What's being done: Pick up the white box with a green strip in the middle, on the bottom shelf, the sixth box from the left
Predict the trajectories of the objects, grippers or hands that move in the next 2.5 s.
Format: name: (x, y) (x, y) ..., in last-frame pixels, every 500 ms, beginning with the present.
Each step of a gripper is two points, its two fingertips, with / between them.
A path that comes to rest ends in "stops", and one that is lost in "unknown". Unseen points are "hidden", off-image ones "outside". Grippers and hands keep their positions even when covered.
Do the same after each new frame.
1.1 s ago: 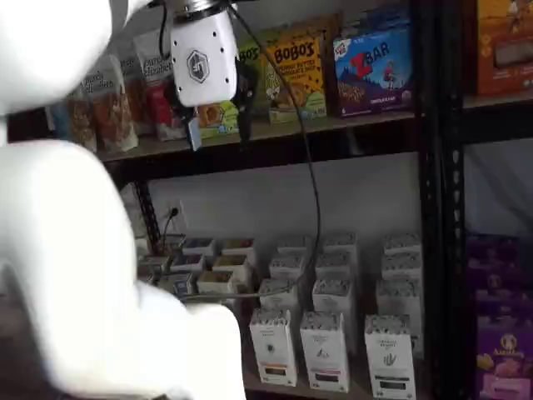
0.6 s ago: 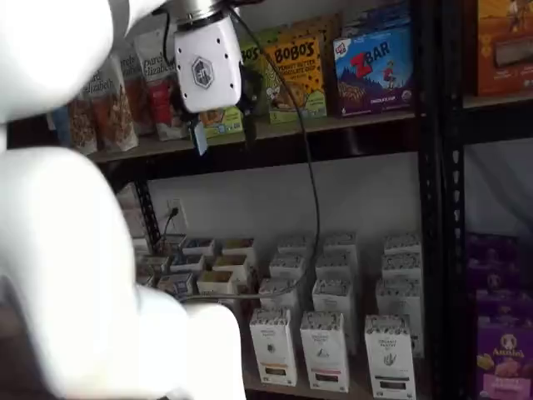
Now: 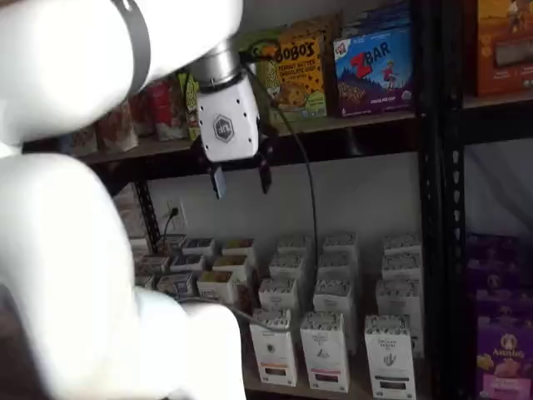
gripper: (223, 191)/(265, 187) (239, 238)/(279, 234) (259, 282)/(297, 280) (284, 310)/(321, 308) (301, 318)/(337, 316) (313, 313)/(347, 312)

